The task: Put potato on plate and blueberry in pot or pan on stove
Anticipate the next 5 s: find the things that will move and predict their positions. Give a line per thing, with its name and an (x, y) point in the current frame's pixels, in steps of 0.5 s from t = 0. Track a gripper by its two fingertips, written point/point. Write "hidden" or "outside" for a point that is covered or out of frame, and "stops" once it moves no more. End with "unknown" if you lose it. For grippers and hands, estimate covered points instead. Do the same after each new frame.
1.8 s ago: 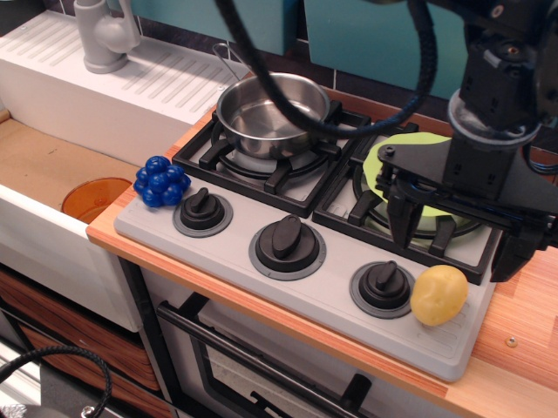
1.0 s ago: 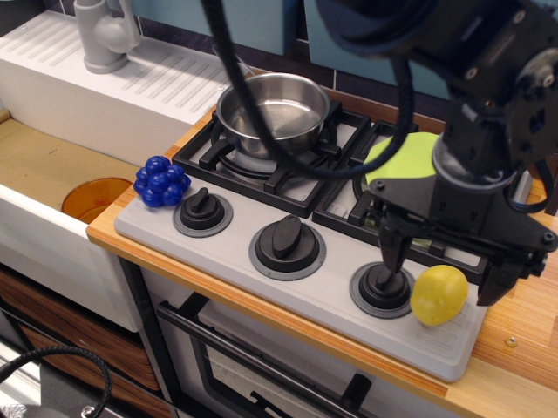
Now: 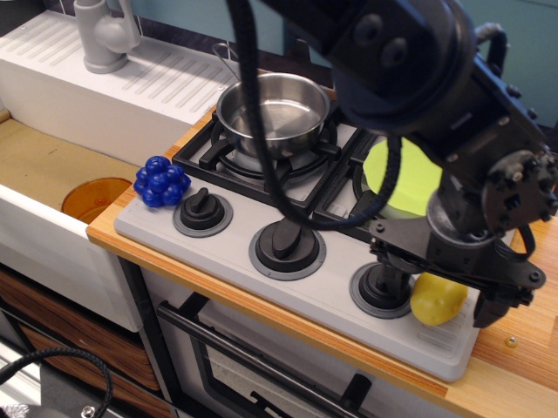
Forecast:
yellow potato: (439, 295) (444, 299) (444, 298) (461, 241) (460, 180) (445, 156) (440, 159) (442, 171) (449, 173) (455, 176) (458, 177)
black robot gripper: (393, 298)/(480, 327) (405, 306)/(474, 329) (406, 307)/(471, 329) (422, 249)/(492, 271) (421, 189)/(489, 210) (410, 165)/(470, 184) (408, 168)/(464, 185) (394, 160)/(464, 182) (381, 147)/(452, 172) (368, 134)/(441, 161) (346, 127)/(417, 155)

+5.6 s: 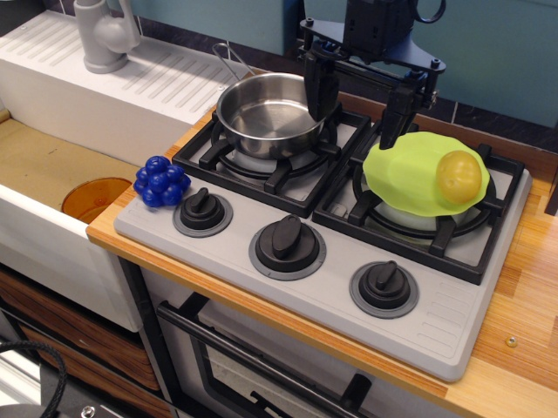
blue toy berry cluster: (161, 182) (161, 182) (161, 182) (161, 182) (161, 182) (161, 182) (161, 182) (160, 182) (155, 184) (149, 185) (171, 161)
black robot gripper: (317, 120)/(385, 149) (280, 122)/(345, 153) (242, 123)/(304, 156) (204, 128)/(262, 163) (177, 152)/(233, 187) (159, 150)/(212, 183) (139, 148)/(189, 183) (134, 152)/(183, 186) (131, 165)/(179, 195) (127, 177)/(174, 205) (149, 157)/(200, 186)

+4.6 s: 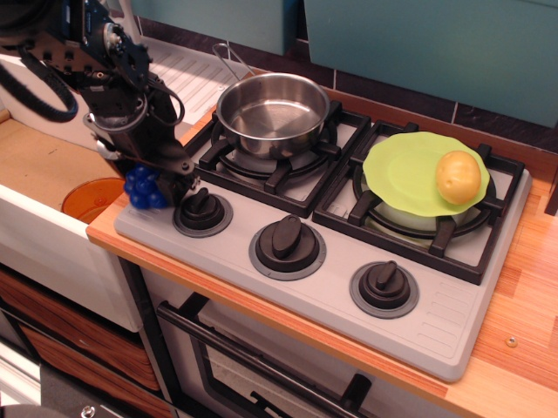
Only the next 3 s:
blue toy berry cluster: (148, 185) (177, 155) (216, 90) (250, 74) (272, 103) (278, 119) (276, 118)
black robot gripper: (126, 179)/(173, 206) (154, 152)/(207, 181) (193, 89)/(248, 118) (225, 74)/(280, 98) (242, 88)/(300, 113) (249, 95)/(311, 122) (253, 93)/(318, 122)

